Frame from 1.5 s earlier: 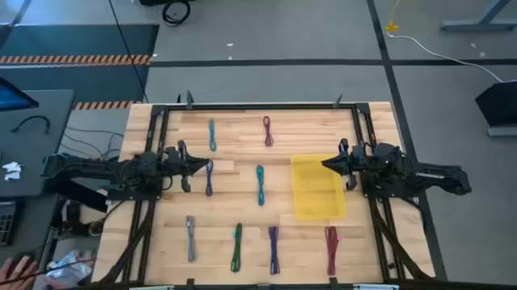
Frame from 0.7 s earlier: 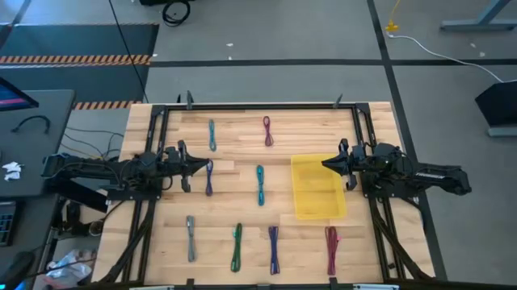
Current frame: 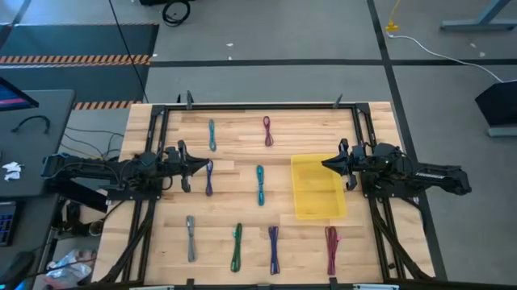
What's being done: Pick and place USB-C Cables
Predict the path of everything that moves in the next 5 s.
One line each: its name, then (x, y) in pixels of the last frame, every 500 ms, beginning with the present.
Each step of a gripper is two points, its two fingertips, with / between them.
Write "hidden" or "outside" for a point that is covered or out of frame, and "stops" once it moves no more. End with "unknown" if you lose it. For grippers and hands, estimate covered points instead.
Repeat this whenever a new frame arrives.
robot's left gripper: (209, 161)/(209, 162) (209, 161)/(209, 162) (207, 156)/(207, 157) (201, 151)/(201, 151) stops
robot's right gripper: (322, 163)/(321, 162) (322, 163)/(321, 162) (322, 163)/(321, 162) (322, 162)/(322, 160) (357, 135)/(357, 134) (333, 128)/(332, 126) (285, 118)/(287, 114) (261, 119)/(265, 113) (265, 128)/(270, 122) (267, 142)/(273, 137) (266, 142)/(268, 141)

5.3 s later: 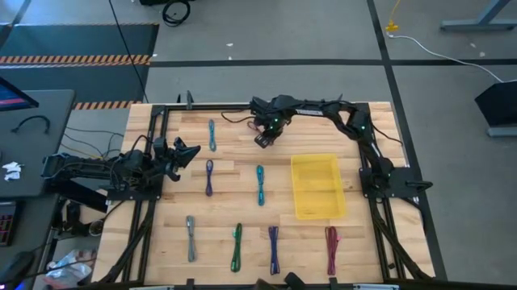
small maroon cable: (260, 132) (292, 99) (315, 127) (329, 159) (331, 184) stops
robot's right gripper: (269, 139)/(269, 139) (302, 110)/(302, 110) (334, 132)/(334, 132) (327, 183)/(327, 183) (329, 201)/(330, 201) (336, 200)/(336, 200) (337, 199)/(337, 199) (333, 200)/(337, 199) (327, 194)/(332, 193) (324, 214)/(329, 213) (336, 250)/(347, 248)

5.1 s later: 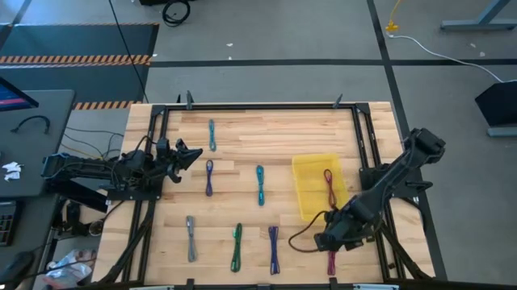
large maroon cable: (332, 250) (332, 250) (329, 251) (306, 240) (308, 199) (317, 177) (320, 181) (323, 184) (327, 187) stops
robot's right gripper: (334, 254)/(347, 252) (325, 267)/(338, 264) (329, 269)/(333, 269) (310, 271)/(311, 271) (320, 207)/(321, 206) (324, 183)/(324, 182) (329, 195)/(330, 195) (331, 199)/(332, 199) (333, 201)/(333, 201) (328, 202)/(334, 200) (320, 188)/(326, 185)

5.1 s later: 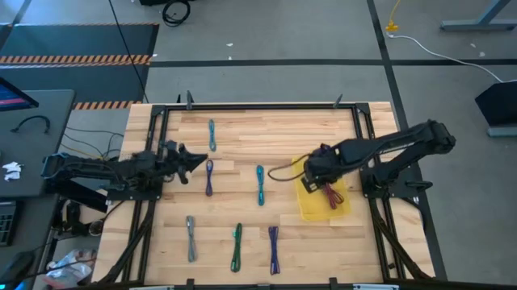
small purple cable: (209, 178) (209, 178) (209, 178) (211, 178) (223, 174) (228, 159) (229, 137) (229, 132) (229, 131) (238, 133) (265, 132)
robot's left gripper: (208, 157)/(208, 157) (202, 167)/(205, 171) (203, 176)/(211, 181) (213, 181)/(221, 183) (217, 181)/(218, 181) (234, 147)/(234, 147) (227, 136)/(228, 136) (227, 136)/(228, 137) (228, 137)/(228, 137) (238, 138)/(238, 139) (240, 137)/(241, 138)
robot's right gripper: (315, 181)/(321, 177) (301, 149)/(307, 145) (301, 142)/(305, 136) (301, 142)/(305, 136) (301, 142)/(305, 136) (293, 136)/(297, 129) (254, 133)/(255, 126) (234, 137)/(234, 126) (235, 120)/(236, 110) (235, 118)/(235, 107) (236, 117)/(236, 116)

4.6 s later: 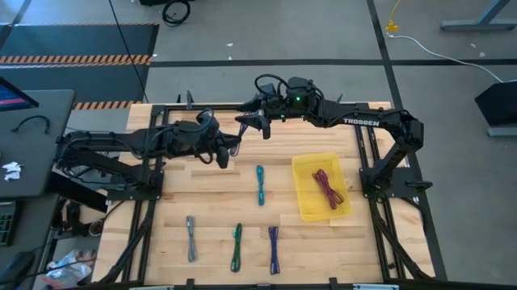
small purple cable: (241, 134) (271, 131) (301, 129) (317, 155) (319, 183) (321, 191) stops
robot's left gripper: (239, 138)/(240, 139) (240, 136)/(241, 138) (243, 128)/(245, 136) (242, 127)/(245, 134) (241, 129)/(245, 136) (241, 129)/(245, 136) (241, 129)/(245, 136) (241, 129)/(245, 136) (241, 129)/(245, 136) (226, 136)/(232, 141) (202, 134)/(208, 137)
robot's right gripper: (235, 118)/(235, 109) (237, 117)/(236, 115) (276, 111)/(277, 109) (317, 149)/(318, 148) (310, 180)/(311, 179) (310, 182)/(311, 181) (315, 184)/(316, 183) (308, 180)/(312, 177) (292, 167)/(295, 164) (281, 171)/(283, 168) (276, 172)/(276, 168)

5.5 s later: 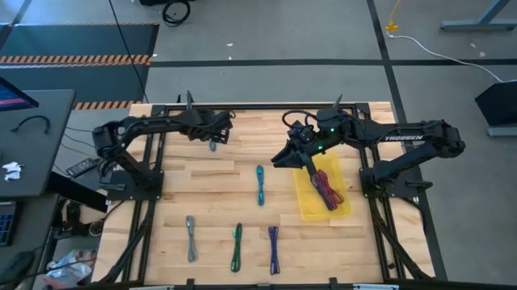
light blue cable: (212, 135) (212, 135) (216, 134) (229, 123) (239, 116) (240, 121) (241, 124) (244, 119) (265, 114) (307, 120) (314, 148)
robot's left gripper: (202, 132)/(214, 134) (209, 131)/(221, 132) (215, 138)/(224, 138) (227, 130)/(228, 130) (239, 114)/(239, 114) (241, 124)/(241, 125) (242, 126)/(242, 126) (242, 124)/(243, 126) (243, 132)/(244, 136) (243, 128)/(245, 135) (242, 125)/(245, 133)
robot's right gripper: (274, 167)/(272, 162) (281, 162)/(278, 157) (287, 160)/(284, 154) (285, 156)/(283, 151) (268, 134)/(268, 128) (248, 123)/(249, 116) (233, 124)/(232, 115) (235, 121)/(235, 120) (253, 98)/(253, 97) (302, 121)/(303, 121) (309, 171)/(310, 170)

